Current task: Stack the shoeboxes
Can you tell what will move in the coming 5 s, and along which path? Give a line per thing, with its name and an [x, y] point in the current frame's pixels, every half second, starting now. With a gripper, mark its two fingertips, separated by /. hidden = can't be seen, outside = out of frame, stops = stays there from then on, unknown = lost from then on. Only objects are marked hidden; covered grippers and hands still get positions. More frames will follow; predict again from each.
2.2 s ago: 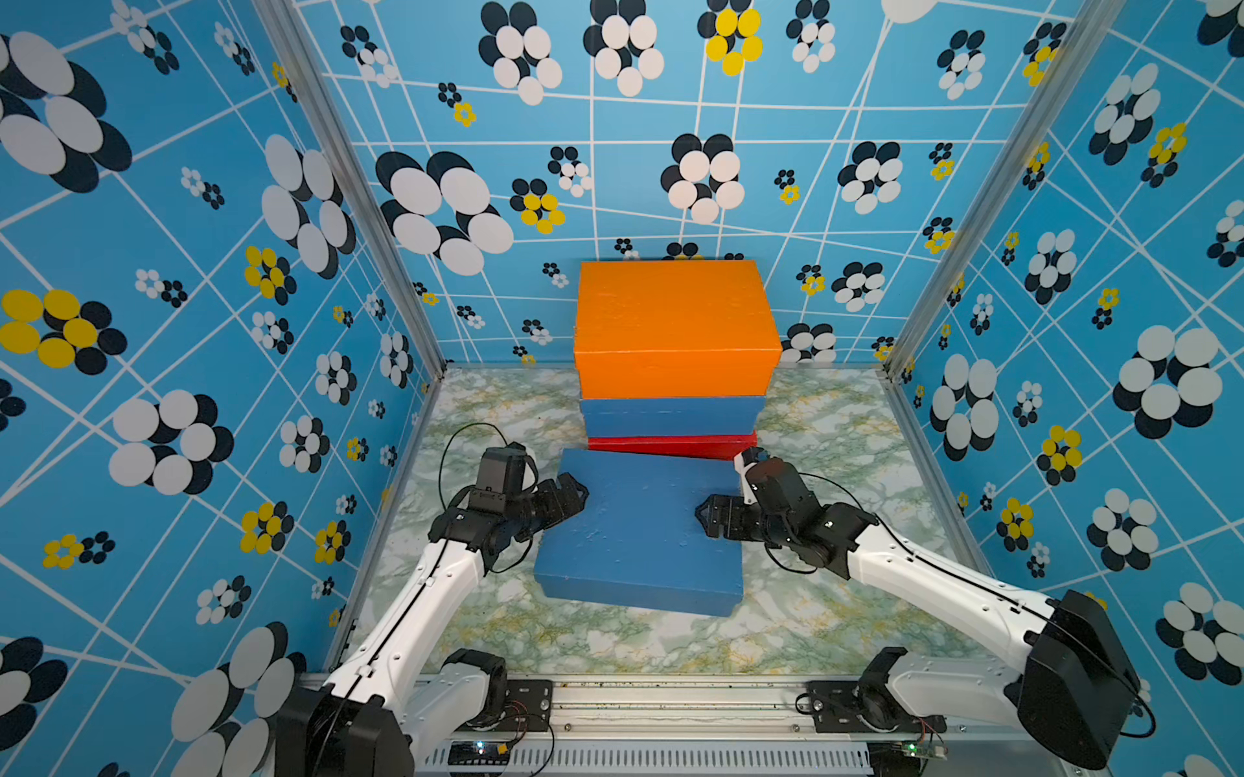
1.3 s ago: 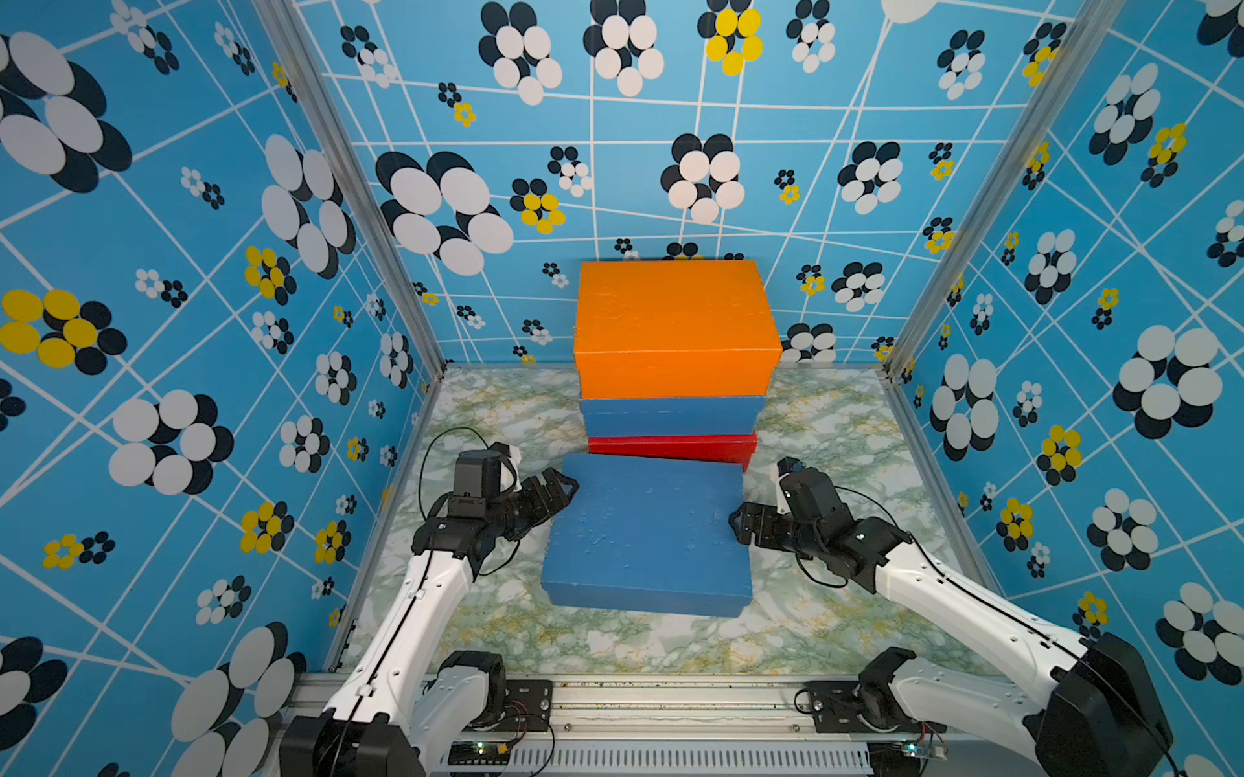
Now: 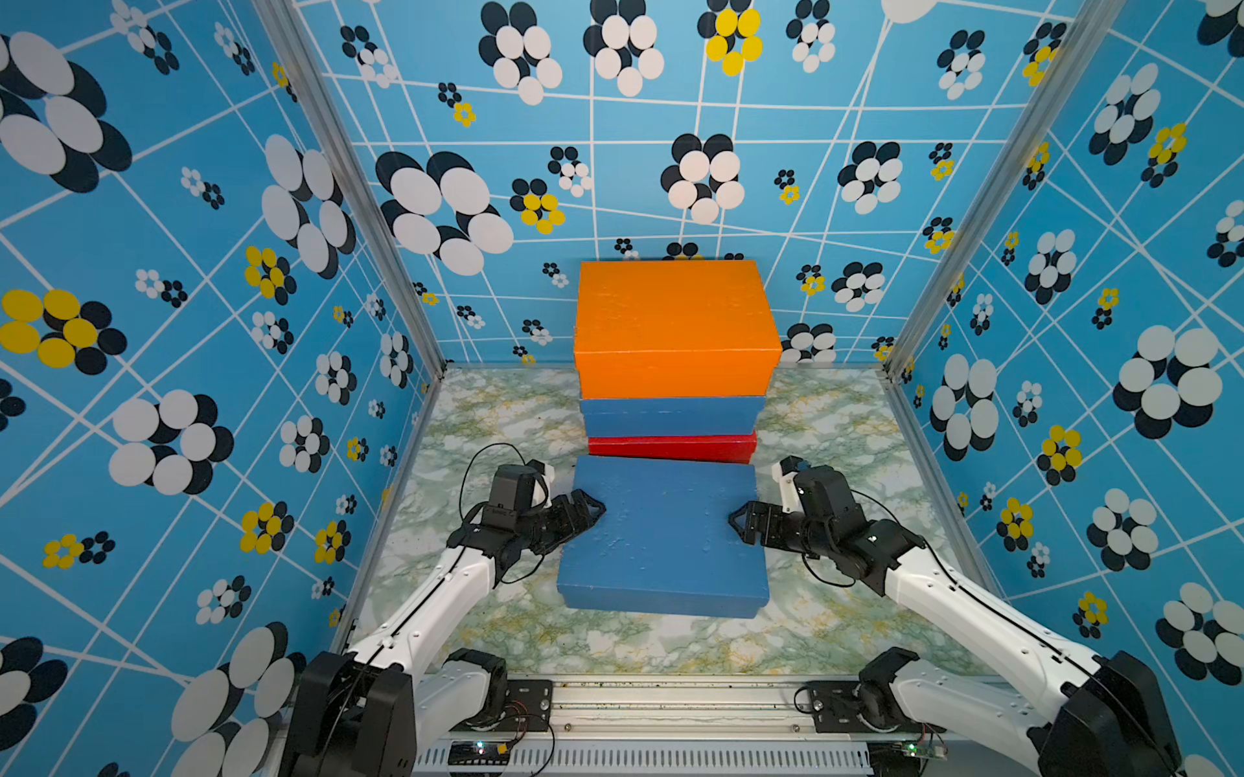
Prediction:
blue shoebox: [665, 532] [667, 532] [669, 532] [673, 534] [678, 521] [686, 484] [686, 476] [687, 463] [688, 438] [689, 420] [690, 403]
robot's left gripper: [573, 528]/[603, 508] [577, 524]/[607, 505] [581, 525]/[610, 508] [584, 523]/[605, 510] [586, 505]/[607, 494] [586, 487]/[608, 478] [578, 468]/[601, 461] [576, 444]/[598, 438] [572, 417]/[596, 412] [574, 398]/[599, 394] [573, 385]/[598, 381]
robot's right gripper: [730, 518]/[769, 526] [732, 527]/[766, 535] [733, 524]/[756, 532] [736, 527]/[759, 535] [747, 527]/[769, 535] [758, 514]/[781, 520] [771, 483]/[792, 486] [778, 459]/[800, 460] [778, 435]/[801, 436] [777, 420]/[801, 422] [775, 403]/[800, 404]

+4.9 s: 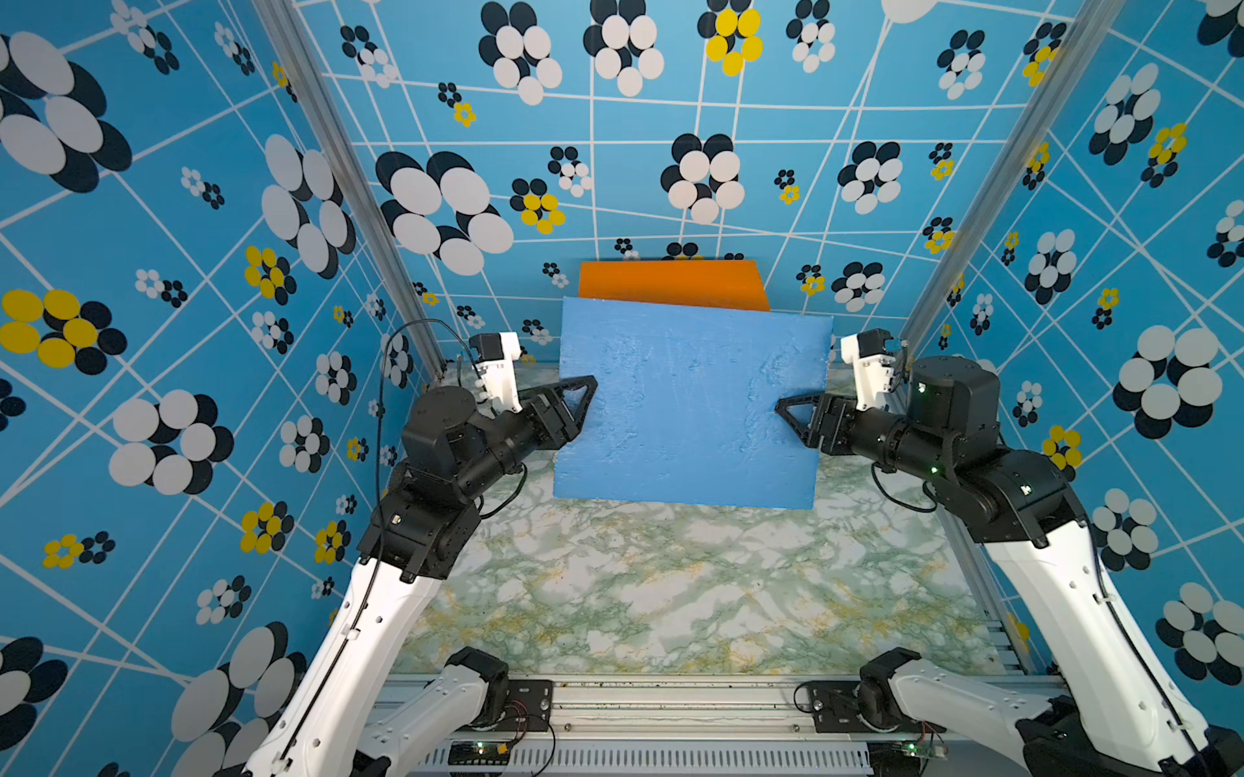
blue shoebox: [690, 408] [691, 384] [692, 365] [692, 355] [684, 330] [688, 289] [686, 270] stops
robot's left gripper: [573, 387]/[598, 383] [574, 367]/[599, 362] [576, 344]/[601, 339] [572, 339]/[596, 332] [566, 316]/[588, 308] [569, 284]/[590, 274] [573, 260]/[593, 249] [576, 247]/[595, 236] stops
robot's right gripper: [776, 406]/[800, 407] [779, 378]/[805, 379] [782, 353]/[810, 355] [777, 344]/[810, 346] [772, 316]/[804, 317] [776, 265]/[805, 270] [779, 241]/[799, 253] [781, 232]/[796, 248] stops

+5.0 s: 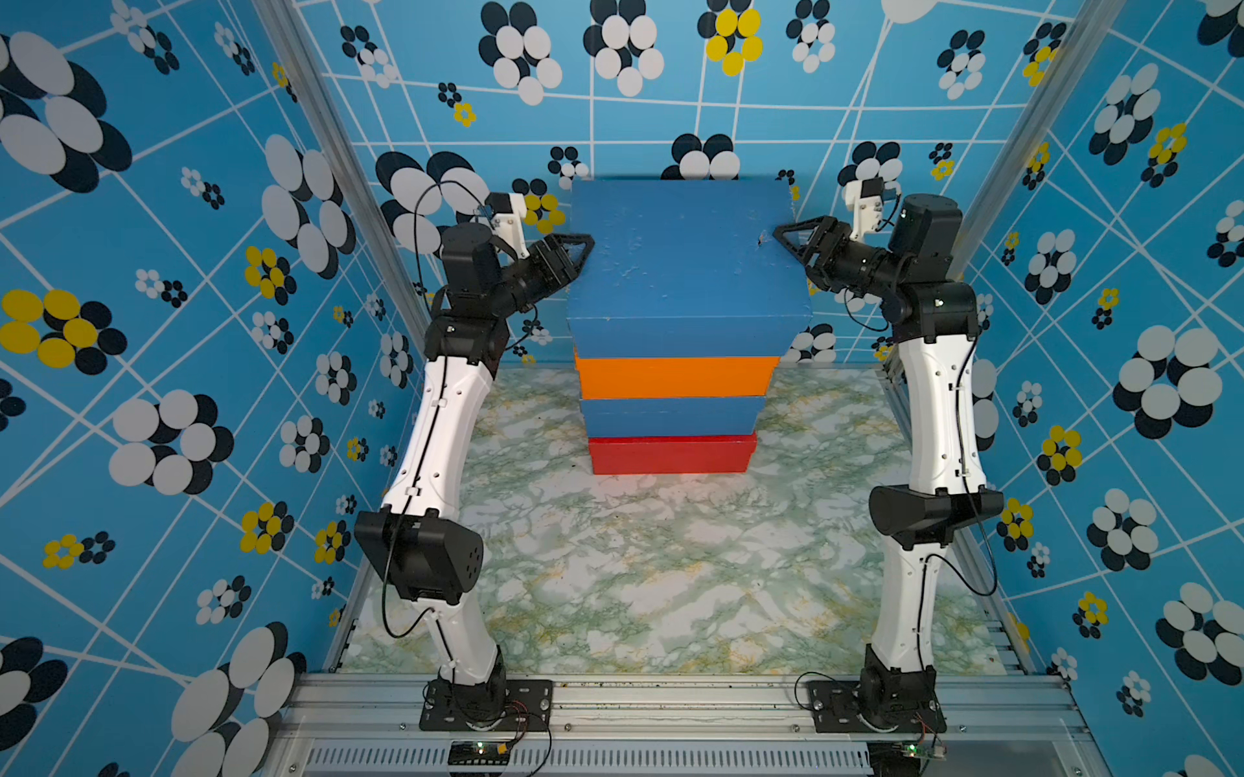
robot's left gripper: [573, 252]/[590, 239] [568, 255]/[587, 240] [556, 257]/[585, 234] [534, 251]/[564, 229] [530, 297]/[574, 295] [542, 335]/[591, 337] [549, 341]/[596, 341] [548, 324]/[596, 325] [549, 315]/[598, 315] stops
robot's right gripper: [777, 232]/[789, 250] [774, 235]/[787, 256] [772, 232]/[789, 259] [796, 225]/[819, 250] [786, 325]/[823, 333] [794, 344]/[836, 350] [785, 336]/[828, 343] [783, 322]/[826, 329] [782, 314]/[826, 321] stops

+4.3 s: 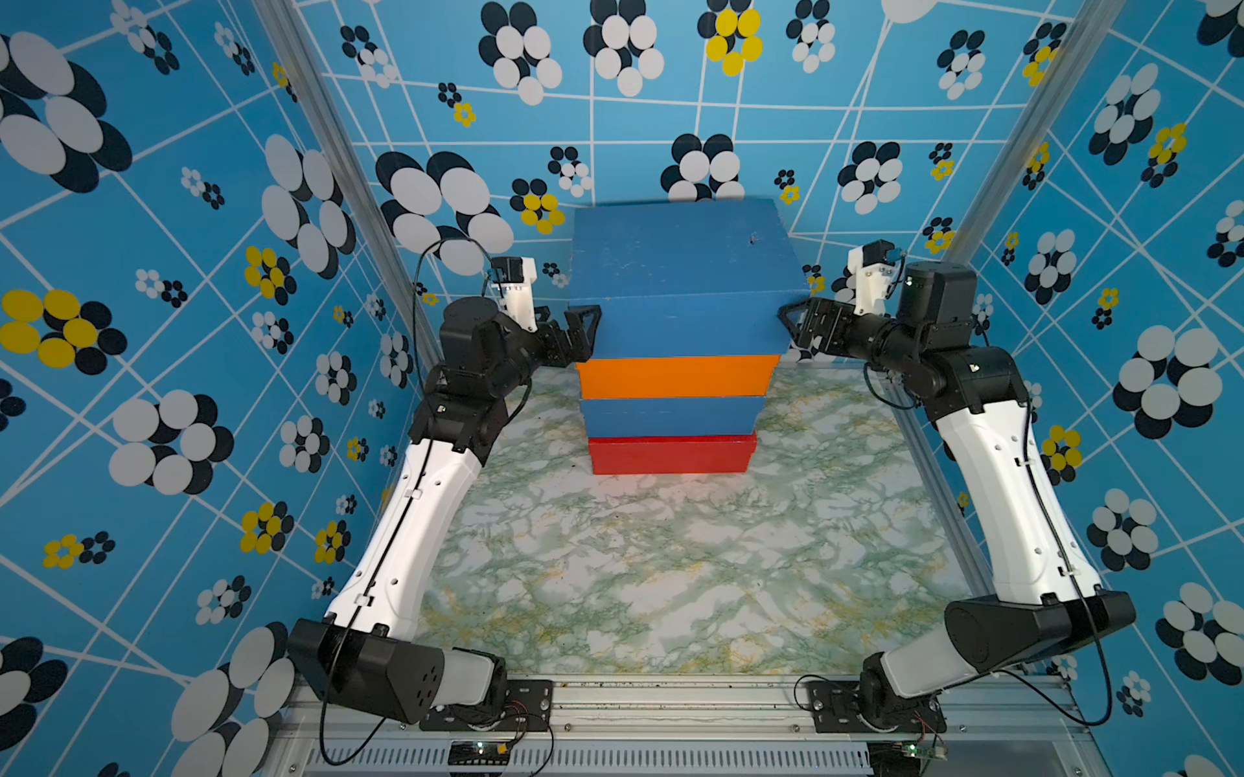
robot's left gripper: [549, 310]/[598, 310] [546, 308]/[594, 307] [543, 308]/[591, 306] [539, 305]/[588, 303] [534, 303]/[583, 301] [530, 300]/[580, 298] [528, 300]/[578, 298] [528, 300]/[578, 298] [491, 314]/[530, 299] [480, 378]/[497, 348] [506, 402]/[511, 371]
robot's right gripper: [782, 312]/[825, 320] [781, 308]/[824, 317] [779, 309]/[821, 317] [778, 309]/[819, 317] [778, 309]/[819, 318] [778, 309]/[819, 317] [778, 307]/[819, 315] [777, 306]/[818, 315] [794, 327]/[837, 334] [796, 396]/[834, 413] [803, 409]/[838, 433]

